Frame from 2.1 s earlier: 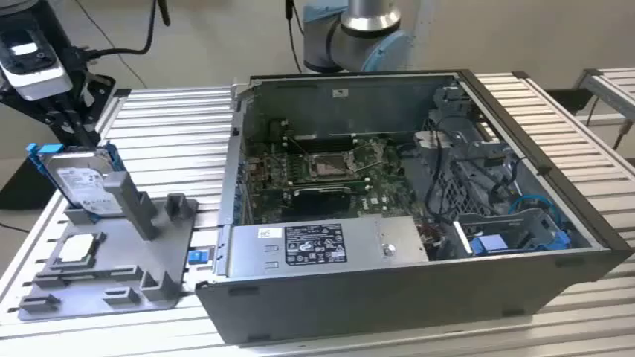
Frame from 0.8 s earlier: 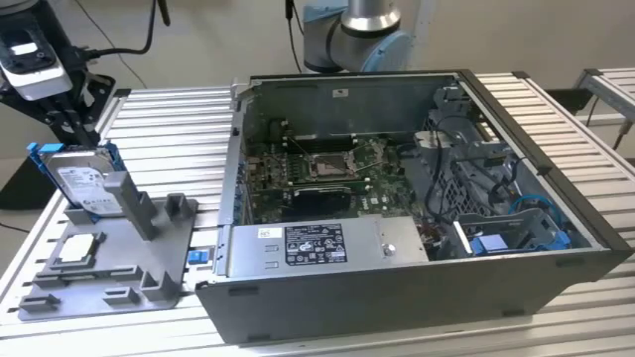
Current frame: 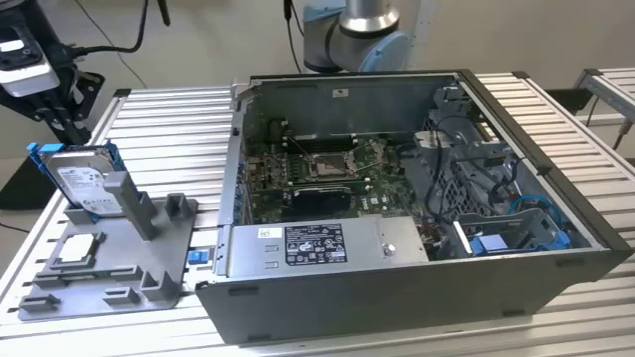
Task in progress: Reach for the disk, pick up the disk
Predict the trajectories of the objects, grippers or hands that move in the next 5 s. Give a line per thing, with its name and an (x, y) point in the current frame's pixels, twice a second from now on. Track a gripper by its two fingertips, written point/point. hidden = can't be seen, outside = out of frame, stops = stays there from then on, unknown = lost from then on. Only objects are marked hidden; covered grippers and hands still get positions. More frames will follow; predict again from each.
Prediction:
gripper: (82, 145)/(82, 145) (71, 143)/(71, 143) (59, 140)/(59, 140) (50, 138)/(50, 138) (47, 138)/(47, 138) (44, 140)/(44, 140) stops

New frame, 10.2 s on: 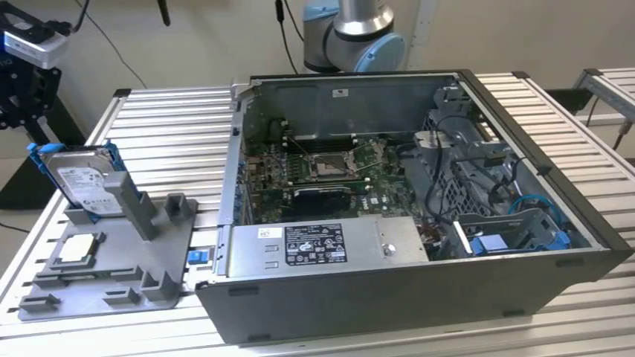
gripper: (40, 147)/(40, 147) (39, 148)/(39, 148) (39, 148)/(39, 148) (39, 148)/(39, 148) (39, 149)/(39, 149) (41, 149)/(41, 149) (47, 140)/(31, 154) (58, 123)/(13, 162) (58, 124)/(17, 163) (59, 125)/(21, 165) (59, 128)/(27, 169)

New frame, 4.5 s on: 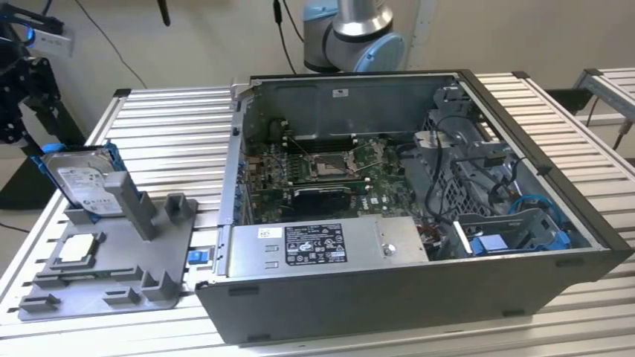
gripper: (59, 125)/(21, 165) (59, 128)/(27, 169) (60, 132)/(32, 172) (61, 135)/(37, 175) (63, 139)/(41, 179) (66, 143)/(45, 183) (69, 147)/(49, 187) (73, 151)/(54, 191) (76, 154)/(58, 195) (79, 158)/(61, 198) (80, 160)/(63, 200)

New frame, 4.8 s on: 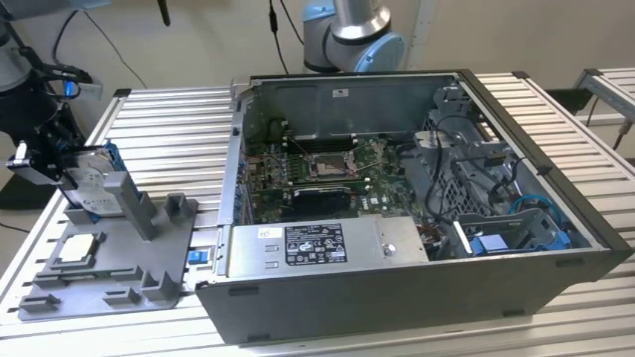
gripper: (80, 159)/(62, 199) (80, 160)/(63, 200) (77, 184)/(77, 184) (77, 184)/(77, 184) (77, 185)/(77, 185) (76, 185)/(76, 185) (76, 185)/(76, 185) (76, 185)/(76, 185) (75, 184)/(75, 184) (73, 180)/(73, 180) (70, 177)/(70, 177)

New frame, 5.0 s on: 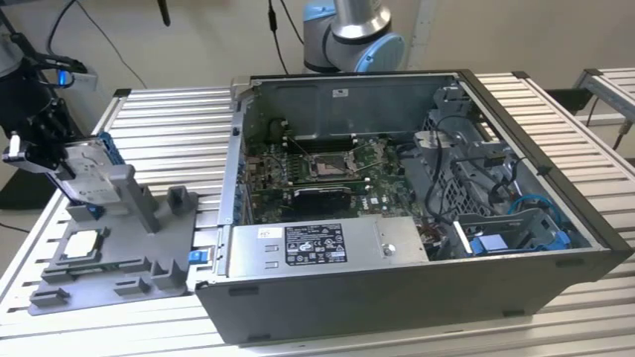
hard disk in blue caddy: (85, 171) (83, 167) (81, 163) (79, 160) (78, 156) (76, 153) (74, 150) (73, 147) (71, 144) (70, 142) (68, 139)
gripper: (70, 177)/(70, 177) (67, 173)/(67, 173) (65, 170)/(65, 170) (62, 166)/(62, 166) (59, 163)/(59, 163) (57, 160)/(57, 160) (54, 156)/(54, 156) (51, 153)/(51, 153) (49, 150)/(49, 150) (47, 148)/(47, 148) (45, 145)/(45, 145)

